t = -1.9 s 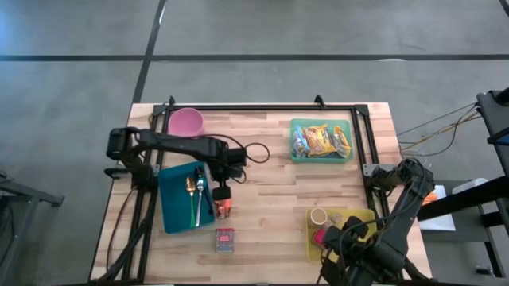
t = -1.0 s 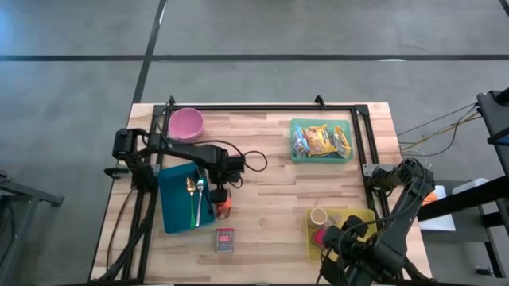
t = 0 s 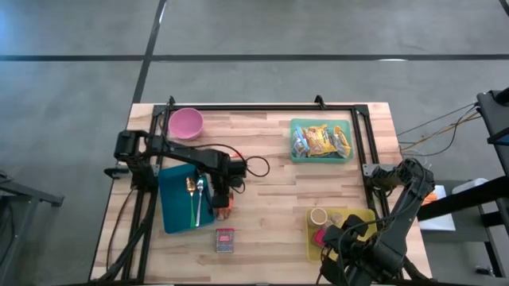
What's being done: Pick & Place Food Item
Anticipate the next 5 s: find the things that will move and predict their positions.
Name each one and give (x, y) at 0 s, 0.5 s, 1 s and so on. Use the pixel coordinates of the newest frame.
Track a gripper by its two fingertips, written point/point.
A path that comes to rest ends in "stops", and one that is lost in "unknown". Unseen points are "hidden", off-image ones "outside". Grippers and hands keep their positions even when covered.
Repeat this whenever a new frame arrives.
red snack packet: (224, 205) (238, 194) (246, 194) (248, 202) (248, 204) (249, 206) (248, 205) (248, 204) (248, 202) (243, 207) (232, 219)
robot's left gripper: (224, 196)/(224, 196) (234, 189)/(234, 189) (240, 185)/(240, 185) (240, 192)/(240, 192) (239, 195)/(239, 195) (239, 195)/(239, 195) (240, 198)/(240, 198) (240, 199)/(240, 199) (241, 197)/(240, 199) (240, 198)/(240, 198) (239, 195)/(239, 195)
robot's right gripper: (323, 254)/(335, 233) (314, 245)/(330, 228) (289, 214)/(306, 199) (268, 203)/(278, 190) (254, 202)/(264, 187) (247, 204)/(258, 182) (245, 198)/(257, 177) (244, 197)/(254, 179) (249, 189)/(249, 189) (248, 194)/(248, 194) (248, 196)/(249, 195)

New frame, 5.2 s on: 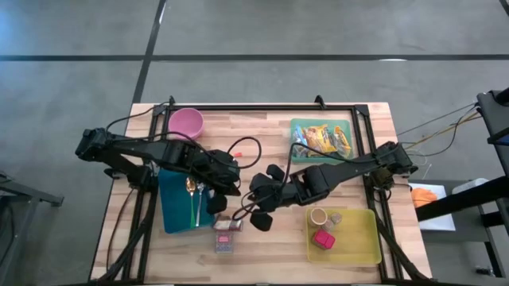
red snack packet: (227, 224) (227, 222) (227, 222) (227, 222) (227, 222) (227, 222) (228, 222) (229, 221) (234, 211) (247, 190) (267, 170)
robot's left gripper: (239, 194)/(239, 194) (229, 203)/(229, 204) (218, 201)/(216, 210) (209, 204)/(207, 213) (208, 199)/(206, 208) (209, 197)/(207, 206) (209, 197)/(207, 206) (209, 196)/(207, 206) (208, 193)/(207, 203) (217, 183)/(217, 192) (235, 167)/(235, 176)
robot's right gripper: (249, 198)/(249, 198) (253, 206)/(253, 206) (250, 222)/(251, 209) (241, 234)/(238, 218) (240, 229)/(237, 215) (235, 227)/(232, 213) (235, 224)/(232, 211) (234, 217)/(234, 215) (238, 212)/(238, 211) (252, 190)/(253, 189) (273, 175)/(273, 173)

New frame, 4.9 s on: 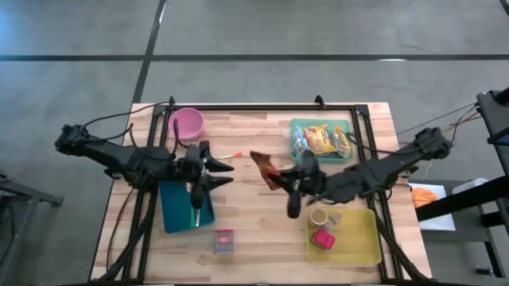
red snack packet: (266, 170) (270, 171) (256, 174) (246, 181) (243, 183) (242, 185) (238, 187) (224, 197) (225, 208) (231, 209) (236, 210)
robot's left gripper: (234, 169)/(234, 179) (244, 163)/(243, 174) (249, 163)/(244, 187) (252, 167)/(243, 192) (251, 175)/(245, 190) (247, 183)/(246, 184) (243, 186)/(243, 187) (225, 198)/(225, 198) (229, 209)/(228, 210) (236, 209)/(236, 210) (242, 211)/(242, 212)
robot's right gripper: (269, 177)/(270, 175) (276, 176)/(276, 175) (260, 180)/(260, 178) (251, 185)/(251, 183) (247, 188)/(246, 187) (246, 189)/(246, 188) (244, 192)/(244, 189) (247, 204)/(248, 188) (250, 203)/(251, 190) (245, 206)/(246, 194) (241, 212)/(243, 200)

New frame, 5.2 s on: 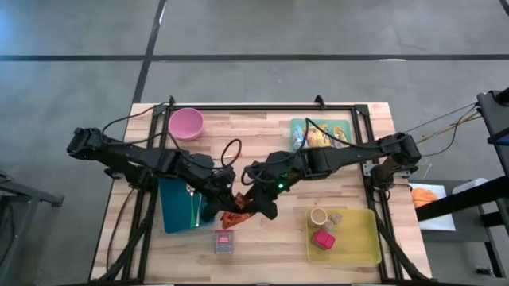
red snack packet: (238, 211) (239, 210) (242, 207) (283, 212) (325, 217) (350, 228) (346, 230) (344, 232) (343, 234) stops
robot's left gripper: (242, 212)/(242, 212) (242, 211)/(242, 212) (243, 206)/(241, 214) (235, 199)/(234, 208) (236, 193)/(236, 203) (237, 190)/(238, 199) (238, 190)/(238, 199) (238, 188)/(238, 197) stops
robot's right gripper: (242, 211)/(243, 200) (242, 205)/(242, 204) (245, 201)/(245, 201) (277, 197)/(277, 197) (330, 212)/(330, 212) (350, 227)/(350, 227) (347, 229)/(347, 229) (344, 231)/(344, 231) (344, 232)/(344, 232) stops

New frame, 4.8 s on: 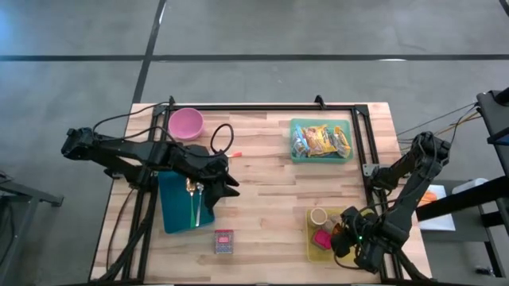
robot's left gripper: (239, 185)/(239, 195) (239, 185)/(239, 195) (239, 185)/(239, 195) (239, 185)/(239, 195) (238, 186)/(239, 195) (230, 166)/(235, 174) (228, 150)/(231, 158) (221, 154)/(222, 161) (220, 154)/(219, 162) (221, 156)/(220, 163) (221, 158)/(220, 159)
robot's right gripper: (341, 235)/(341, 235) (341, 235)/(341, 235) (341, 237)/(341, 237) (339, 242)/(343, 238) (339, 247)/(349, 240) (349, 235)/(360, 226) (346, 231)/(357, 223) (344, 232)/(355, 223) (342, 233)/(353, 224) stops

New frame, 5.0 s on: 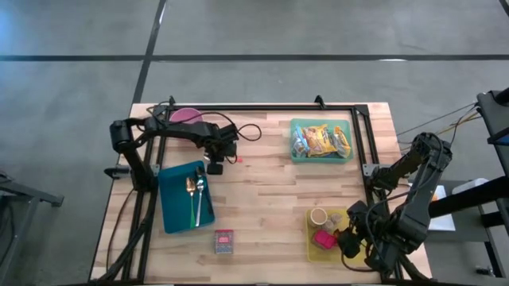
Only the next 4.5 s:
orange-handled utensil: (224, 159) (223, 158) (220, 158) (209, 168) (199, 178) (193, 190) (191, 197) (196, 198) stops
robot's left gripper: (221, 158)/(220, 159) (222, 157)/(222, 157) (220, 157)/(220, 157) (213, 160)/(213, 160) (196, 178)/(196, 178) (187, 188)/(187, 188) (188, 194)/(188, 194) (196, 193)/(196, 193) (199, 195)/(199, 195) (201, 194)/(200, 195)

